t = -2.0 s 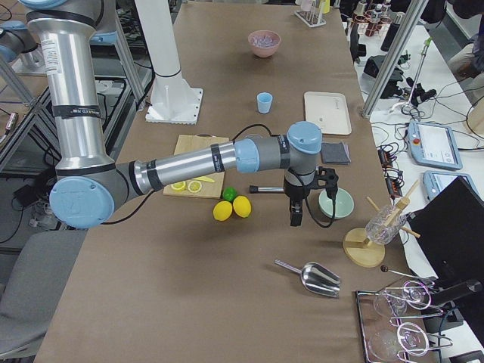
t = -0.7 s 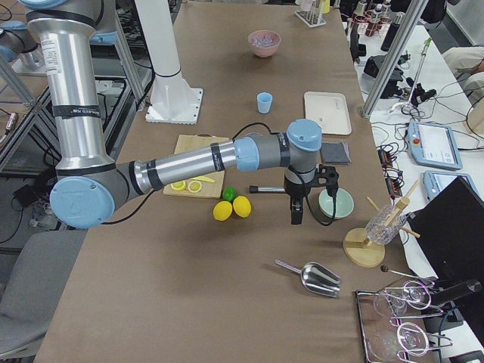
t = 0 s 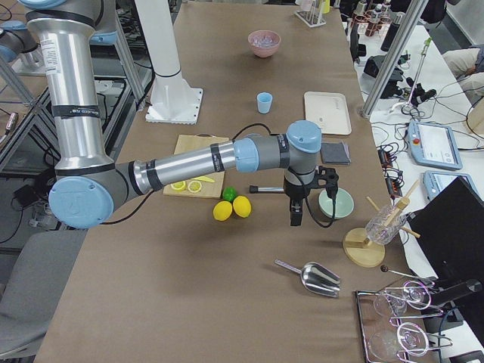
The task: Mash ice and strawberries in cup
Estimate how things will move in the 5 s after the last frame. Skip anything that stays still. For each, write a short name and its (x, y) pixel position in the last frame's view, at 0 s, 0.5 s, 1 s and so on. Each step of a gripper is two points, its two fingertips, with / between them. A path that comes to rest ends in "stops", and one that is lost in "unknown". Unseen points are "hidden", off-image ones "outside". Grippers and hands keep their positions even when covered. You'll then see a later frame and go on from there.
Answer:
clear ice cube: (259, 42) (259, 42) (259, 42) (259, 42) (259, 42) (259, 42) (259, 42) (259, 42) (261, 39) (269, 34) (279, 33)
robot's left gripper: outside outside/(294, 6) (284, 18)/(276, 23) (272, 30)/(263, 34) (267, 37)/(258, 41) (264, 41)/(254, 45) (262, 43)/(253, 47) (259, 46)/(256, 47) (262, 41)/(260, 42) (269, 34)/(267, 34) (280, 35)/(277, 35)

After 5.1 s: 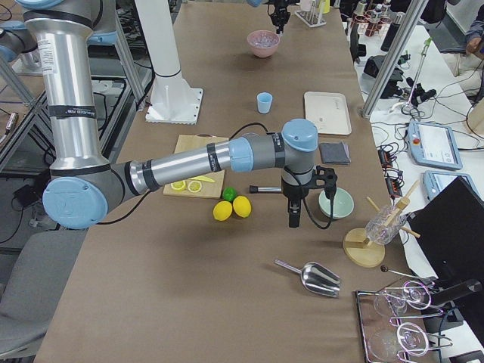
clear ice cube: (280, 33) (274, 50) (268, 68) (264, 84) (263, 91) hidden hidden hidden hidden hidden hidden
robot's left gripper: (280, 36)/(278, 36) (275, 51)/(272, 51) (267, 70)/(264, 70) (266, 85)/(263, 85) (264, 92)/(261, 92) (263, 96)/(260, 96) (268, 92)/(258, 93) (282, 72)/(271, 73) (291, 50)/(280, 51) (289, 38)/(277, 39) (282, 33)/(270, 34)

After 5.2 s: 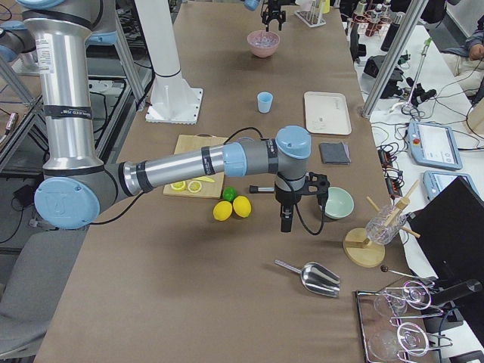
robot's left gripper: (279, 33)/(267, 34) (273, 38)/(261, 38) (271, 43)/(260, 44) (269, 47)/(259, 47) (266, 48)/(261, 48) (265, 46)/(265, 46) (268, 43)/(263, 43) (271, 41)/(259, 42) stops

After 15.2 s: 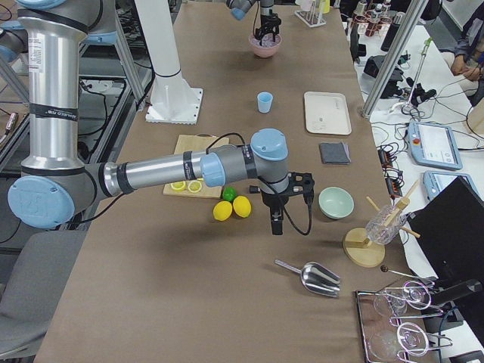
clear ice cube: (266, 43) (266, 44) (269, 42) (274, 39) (280, 36) (285, 38) (288, 48) (284, 64) (279, 74) (274, 83) (268, 93)
robot's left gripper: (273, 44)/(261, 47) (271, 46)/(259, 49) (269, 47)/(261, 49) (269, 43)/(262, 44) (278, 38)/(272, 40) (289, 39)/(282, 40) (291, 51)/(284, 52) (287, 68)/(280, 68) (283, 80)/(276, 81) (275, 91)/(268, 92) (271, 96)/(264, 97)
robot's right gripper: (279, 209)/(279, 233) (280, 209)/(281, 233) (282, 208)/(283, 232) (284, 207)/(284, 231) (284, 207)/(284, 231) (284, 207)/(284, 231) (287, 208)/(287, 232) (288, 209)/(288, 232) stops

